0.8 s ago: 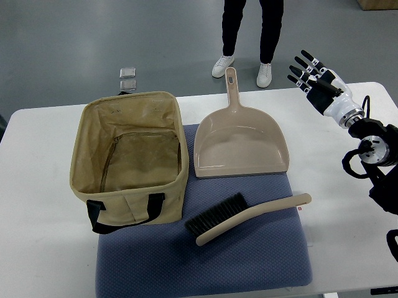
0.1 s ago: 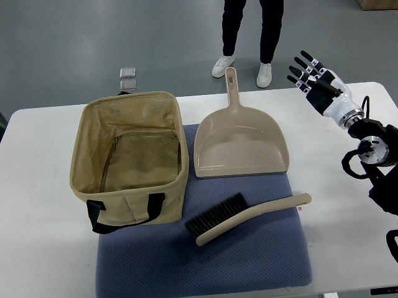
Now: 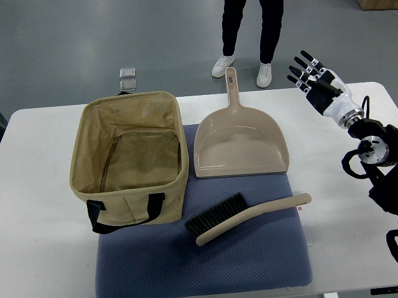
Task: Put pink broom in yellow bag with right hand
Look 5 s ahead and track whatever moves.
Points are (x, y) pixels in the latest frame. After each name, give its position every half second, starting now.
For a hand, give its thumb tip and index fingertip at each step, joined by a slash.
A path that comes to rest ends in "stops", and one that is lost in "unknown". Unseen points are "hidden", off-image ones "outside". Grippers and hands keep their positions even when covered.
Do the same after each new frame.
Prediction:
white and black robot hand: (308, 82)/(302, 52) (309, 81)/(303, 51) (309, 81)/(303, 51) (309, 81)/(303, 51) (308, 81)/(300, 50) (308, 81)/(299, 49) (285, 108)/(269, 65) (273, 140)/(249, 94) (277, 178)/(245, 142) (281, 215)/(241, 190) (287, 221)/(248, 200)

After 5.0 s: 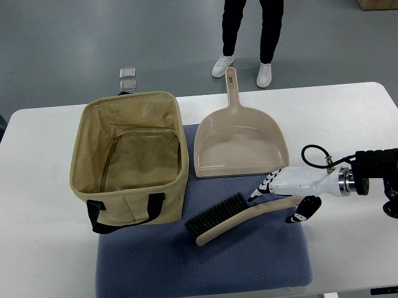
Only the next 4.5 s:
beige-pink hand broom with black bristles: (244, 217) (244, 217) (248, 186) (254, 127) (225, 98) (170, 106) (151, 122) (141, 139) (137, 147) (137, 147)
white and black robot hand: (287, 221)/(248, 201) (282, 213)/(261, 203) (281, 168)/(266, 161) (290, 101)/(277, 94) (262, 66)/(247, 60) (204, 67)/(187, 63) (192, 70)/(169, 52) (194, 73)/(162, 38) (236, 45)/(228, 13) (293, 44)/(299, 14)

